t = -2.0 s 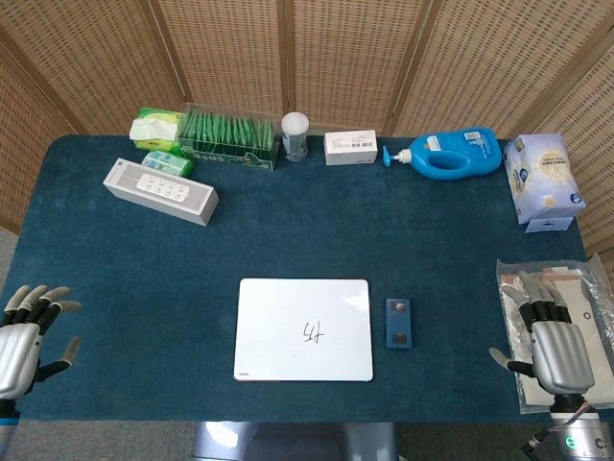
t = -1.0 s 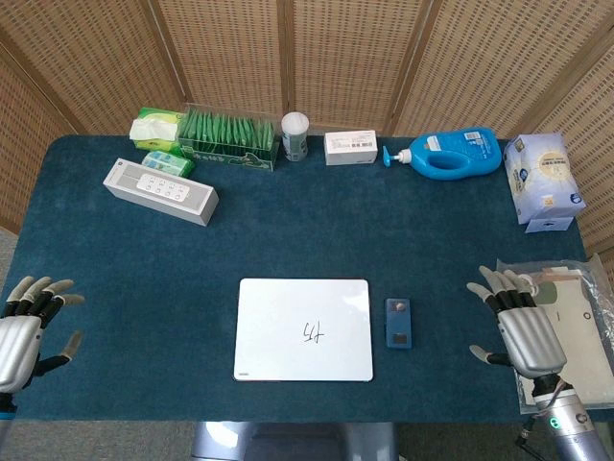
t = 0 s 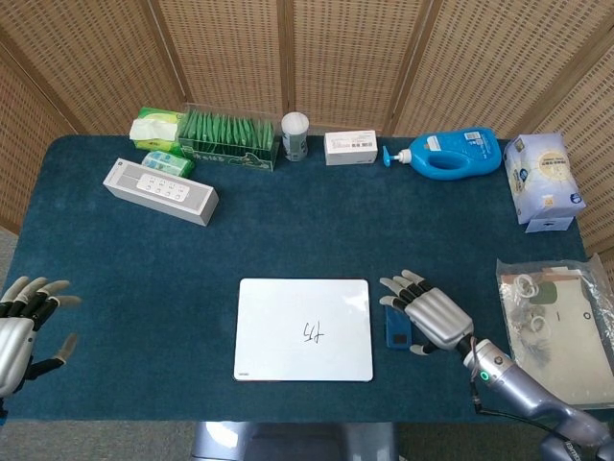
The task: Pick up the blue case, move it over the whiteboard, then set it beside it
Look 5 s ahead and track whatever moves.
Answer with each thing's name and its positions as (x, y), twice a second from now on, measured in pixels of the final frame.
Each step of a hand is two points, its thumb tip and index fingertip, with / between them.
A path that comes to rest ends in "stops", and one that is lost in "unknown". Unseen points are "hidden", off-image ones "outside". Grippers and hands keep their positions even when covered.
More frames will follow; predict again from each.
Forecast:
right hand: (411, 349)/(380, 301) (415, 346)/(386, 311) (408, 340)/(379, 309) (409, 338)/(384, 311) (421, 333)/(398, 306) (422, 331)/(401, 302) (416, 327)/(392, 294) (420, 329)/(397, 297) (422, 332)/(399, 299) stops

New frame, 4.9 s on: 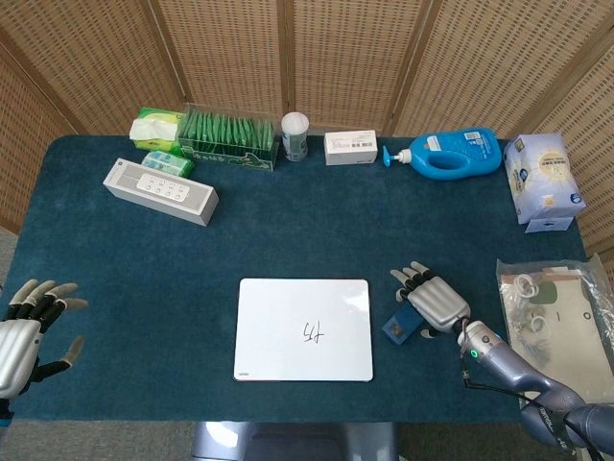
blue case: (405, 321) (405, 322) (400, 322) (380, 323) (356, 334) (328, 343) (308, 340) (303, 336) (315, 333) (326, 327) (312, 330)
left hand: (82, 338)/(87, 304) (78, 336)/(83, 303) (80, 336)/(84, 303) (81, 334)/(87, 301) (77, 337)/(83, 304) (72, 339)/(77, 305) (69, 339)/(73, 306) (66, 339)/(71, 306) (69, 339)/(75, 305) (75, 337)/(81, 304) (69, 339)/(74, 305)
right hand: (421, 332)/(399, 300) (415, 332)/(398, 307) (410, 334)/(395, 308) (390, 335)/(376, 307) (366, 346)/(351, 318) (338, 354)/(323, 326) (318, 349)/(301, 324) (314, 345)/(298, 322) (327, 342)/(311, 319) (338, 337)/(322, 313) (324, 338)/(309, 315)

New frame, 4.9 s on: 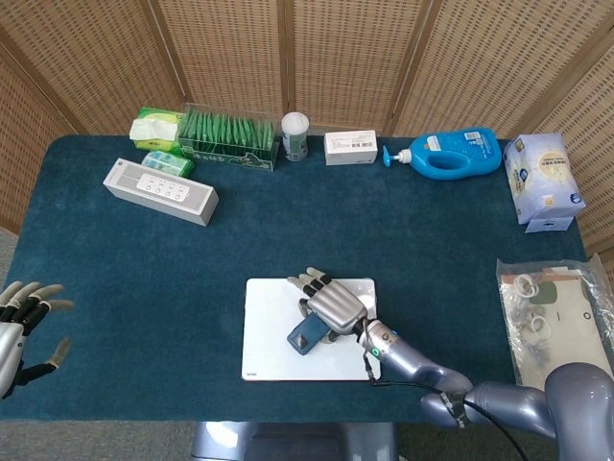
blue case: (310, 331) (321, 327) (335, 318) (304, 337) (314, 330) (317, 329) (313, 333) (331, 329) (339, 322) (324, 335) (339, 333)
right hand: (321, 339)/(306, 316) (333, 336)/(319, 312) (347, 327)/(332, 303) (315, 345)/(299, 322) (326, 339)/(311, 316) (328, 338)/(313, 314) (324, 342)/(309, 318) (343, 338)/(328, 314) (350, 331)/(335, 306) (335, 343)/(319, 319) (350, 341)/(335, 317)

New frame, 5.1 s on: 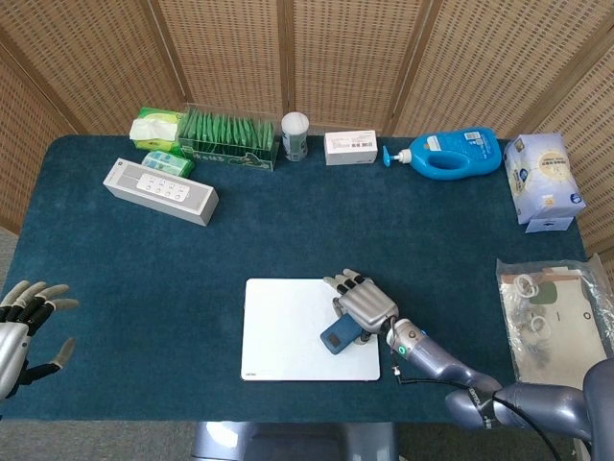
blue case: (343, 331) (327, 335) (342, 328) (344, 320) (324, 337) (342, 331) (345, 331) (323, 345) (325, 333) (337, 322) (364, 309)
right hand: (355, 340)/(340, 316) (338, 344)/(323, 320) (354, 338)/(339, 313) (355, 331)/(342, 305) (335, 346)/(321, 321) (354, 341)/(340, 316) (356, 341)/(343, 316) (335, 353)/(319, 329) (335, 342)/(322, 318) (347, 332)/(335, 307) (373, 321)/(362, 294)

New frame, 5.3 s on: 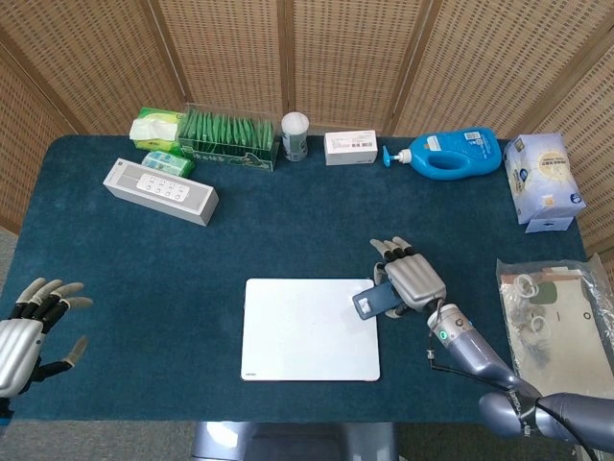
blue case: (378, 299) (352, 315) (317, 325) (318, 325) (336, 320) (324, 320) (329, 321) (356, 312) (372, 299) (384, 289) (393, 280)
left hand: (84, 337)/(92, 303) (83, 338)/(91, 304) (79, 339)/(87, 304) (80, 339)/(86, 304) (84, 339)/(91, 303) (82, 339)/(90, 303) (83, 338)/(90, 303) (90, 337)/(98, 303) (97, 339)/(104, 303) (99, 337)/(106, 303) (100, 335)/(107, 301)
right hand: (387, 312)/(377, 283) (361, 328)/(350, 300) (327, 335)/(315, 309) (328, 335)/(316, 309) (346, 331)/(336, 305) (333, 331)/(323, 305) (338, 331)/(328, 305) (365, 324)/(356, 296) (380, 313)/(373, 284) (390, 302)/(385, 274) (400, 293)/(395, 259)

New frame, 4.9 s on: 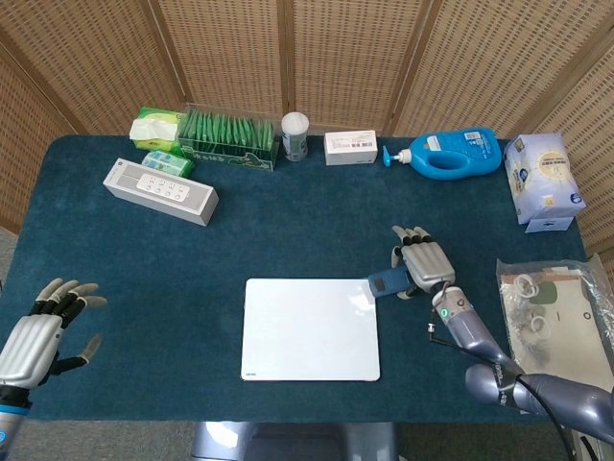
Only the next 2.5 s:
left hand: (100, 335)/(106, 302) (101, 333)/(107, 299) (85, 334)/(89, 298) (64, 343)/(66, 308) (56, 350)/(56, 315) (55, 352)/(55, 319)
right hand: (398, 294)/(394, 266) (409, 289)/(399, 229) (422, 284)/(417, 226) (474, 314)/(477, 258) (508, 342)/(521, 283) (512, 353)/(529, 298)

